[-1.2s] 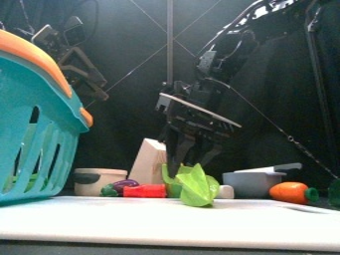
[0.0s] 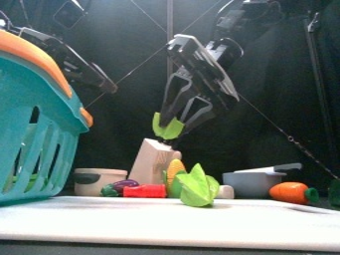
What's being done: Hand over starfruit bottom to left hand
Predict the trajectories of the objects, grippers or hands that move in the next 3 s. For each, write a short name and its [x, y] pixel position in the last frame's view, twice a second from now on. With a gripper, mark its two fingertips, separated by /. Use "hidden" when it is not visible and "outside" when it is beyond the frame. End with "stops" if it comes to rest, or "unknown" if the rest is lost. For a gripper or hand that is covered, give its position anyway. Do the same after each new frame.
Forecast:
green starfruit bottom piece: [168, 127] [168, 90] [170, 81] [170, 79] [171, 78] [171, 80] [171, 81]
left gripper: [113, 93]/[116, 88] [131, 84]/[146, 81] [145, 85]/[162, 76] [155, 88]/[169, 74] [164, 90]/[172, 74] [170, 90]/[172, 77] [169, 92]/[171, 78]
right gripper: [163, 126]/[175, 136] [166, 87]/[176, 105] [168, 77]/[177, 97] [167, 74]/[176, 96] [167, 72]/[176, 95] [168, 74]/[176, 99] [169, 75]/[176, 104]

